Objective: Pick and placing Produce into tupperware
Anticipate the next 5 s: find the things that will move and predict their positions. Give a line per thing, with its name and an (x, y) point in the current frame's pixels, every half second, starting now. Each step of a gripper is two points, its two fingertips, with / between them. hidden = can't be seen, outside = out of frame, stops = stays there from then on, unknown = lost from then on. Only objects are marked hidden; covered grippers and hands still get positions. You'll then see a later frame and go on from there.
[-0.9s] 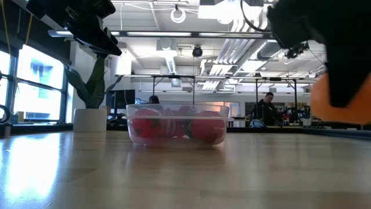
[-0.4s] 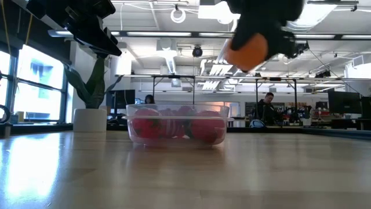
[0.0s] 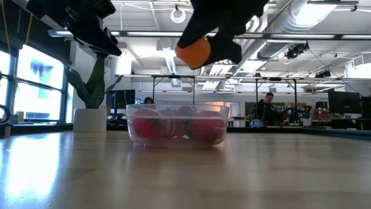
orange fruit: (194, 51) (181, 83) (181, 95) (181, 106) (179, 123) stops
robot's left gripper: (121, 55)/(120, 54) (121, 55)/(120, 54) (121, 55)/(120, 54) (121, 55)/(120, 54) (121, 55)/(120, 54) (121, 55)/(120, 54) (121, 55)/(120, 54) (120, 55)/(119, 54) (123, 55)/(122, 54) (122, 57)/(122, 56) (133, 9)/(132, 7)
robot's right gripper: (182, 50)/(192, 68) (171, 85)/(180, 98) (171, 104)/(179, 111) (172, 104)/(179, 111) (164, 86)/(174, 97) outside/(224, 8) (273, 13)/(273, 22) (282, 31)/(278, 37) (280, 11)/(279, 11) (296, 0)/(296, 0) outside

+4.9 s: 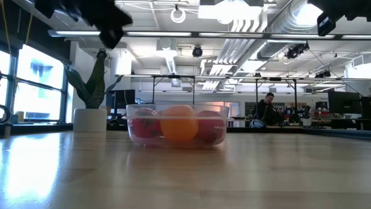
robot's left gripper: (131, 31)/(131, 29) outside outside outside (91, 20)/(89, 18) (94, 46)/(92, 45) stops
robot's right gripper: outside outside outside (298, 13)/(298, 13) (295, 30)/(295, 30) (290, 55)/(290, 55) stops

